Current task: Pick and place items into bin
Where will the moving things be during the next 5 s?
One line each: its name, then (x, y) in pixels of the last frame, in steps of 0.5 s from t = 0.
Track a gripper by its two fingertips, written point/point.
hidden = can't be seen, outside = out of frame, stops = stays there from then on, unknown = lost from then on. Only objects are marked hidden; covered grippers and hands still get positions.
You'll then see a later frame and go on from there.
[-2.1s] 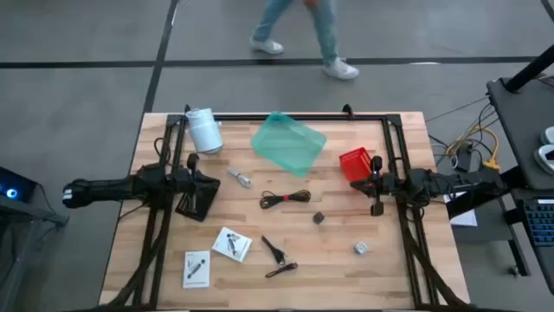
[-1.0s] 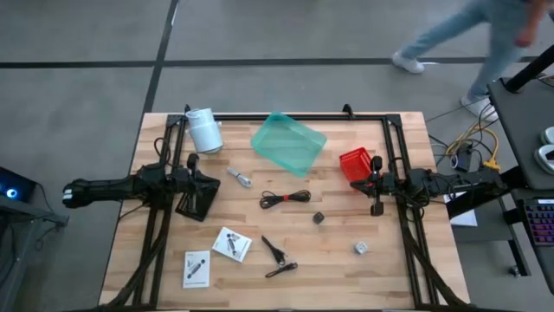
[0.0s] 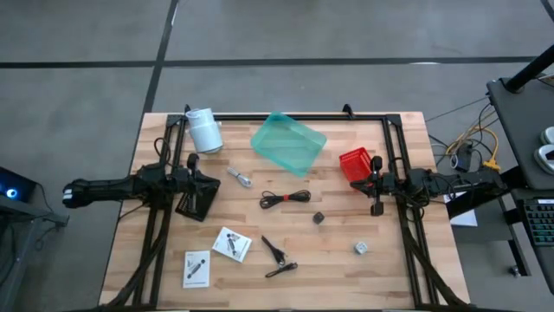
robot's left gripper: (220, 182)/(220, 182) (220, 182)/(220, 182) (220, 182)/(220, 182) (220, 182)/(220, 182) (220, 182)/(220, 182) (216, 175)/(216, 175) (218, 169)/(219, 181) stops
robot's right gripper: (349, 184)/(349, 184) (349, 184)/(349, 184) (349, 184)/(349, 184) (349, 184)/(349, 184) (349, 184)/(349, 184) (353, 179)/(353, 179) (343, 185)/(344, 174) (330, 206)/(327, 191) (318, 216)/(314, 202) (320, 227)/(313, 214) (320, 227)/(313, 216)

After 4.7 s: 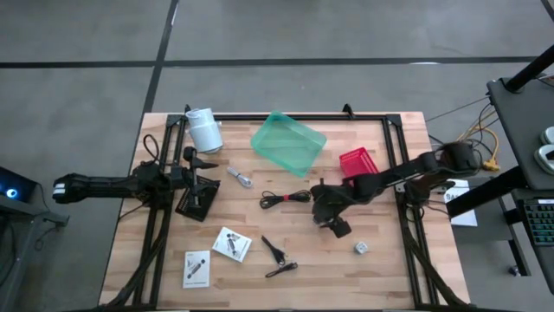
robot's right gripper: (320, 227)/(313, 215) (319, 225)/(313, 214) (318, 222)/(314, 215) (317, 208)/(315, 200) (330, 187)/(331, 180) (346, 176)/(350, 170) (353, 175)/(359, 171) (356, 177)/(362, 173) (355, 177)/(363, 173) (343, 186)/(349, 179) (346, 225)/(348, 214)

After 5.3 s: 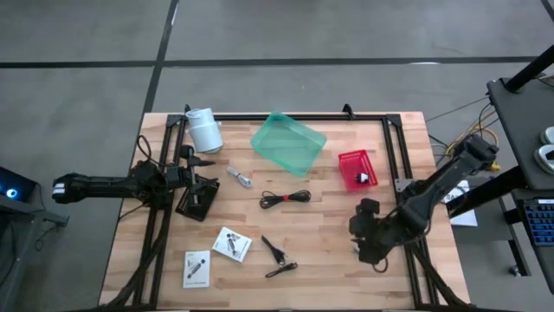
robot's right gripper: (352, 239)/(352, 227) (350, 245)/(351, 234) (356, 246)/(363, 237) (356, 251)/(365, 244) (357, 250)/(365, 244) (359, 252)/(366, 245) (349, 241)/(353, 235) (334, 197)/(339, 193) (345, 169)/(352, 165) (349, 170)/(355, 166) (350, 172)/(358, 167)

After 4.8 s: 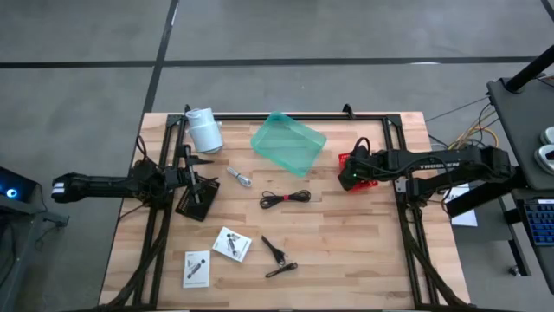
black cable with red strap: (285, 198) (285, 198) (285, 198) (285, 198) (285, 198) (285, 183) (285, 157) (289, 131) (290, 133) (294, 141) (295, 145)
robot's right gripper: (350, 172)/(358, 167) (346, 170)/(354, 164) (307, 177)/(309, 167) (295, 200)/(295, 190) (301, 203)/(300, 193) (299, 199)/(299, 196) (289, 184)/(289, 183) (302, 139)/(302, 138) (302, 140)/(304, 138) (299, 145)/(303, 138) (292, 168)/(293, 160)

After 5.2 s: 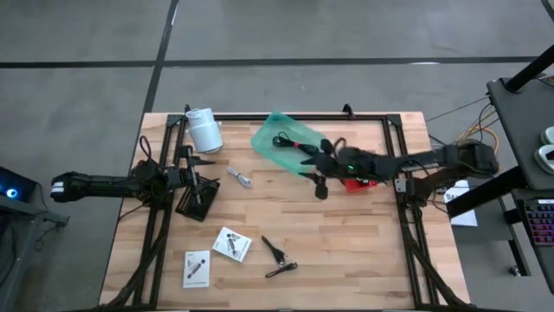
coiled white cable: (241, 178) (241, 178) (241, 178) (241, 178) hidden hidden hidden (280, 147) hidden hidden hidden
robot's left gripper: (217, 163)/(219, 177) (221, 165)/(223, 178) (240, 167)/(242, 180) (247, 172)/(247, 183) (245, 172)/(245, 183) (248, 172)/(247, 181) (249, 173)/(249, 174) (277, 151)/(277, 152) (283, 142)/(283, 143) (285, 138)/(285, 142) (286, 137)/(285, 148)
robot's right gripper: (298, 171)/(300, 163) (324, 165)/(326, 157) (330, 163)/(332, 156) stops

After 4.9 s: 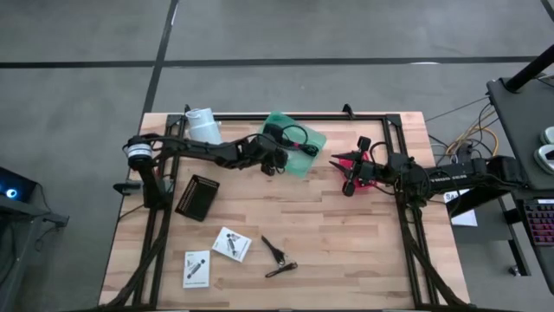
robot's left gripper: (286, 137)/(285, 147) (282, 149)/(281, 160) (274, 185)/(272, 197) (272, 207)/(270, 220) (269, 210)/(266, 223) (270, 212)/(268, 225) (273, 222)/(269, 235) (274, 223)/(271, 236) (274, 224)/(270, 237) (270, 234)/(265, 246) (269, 233)/(265, 243)

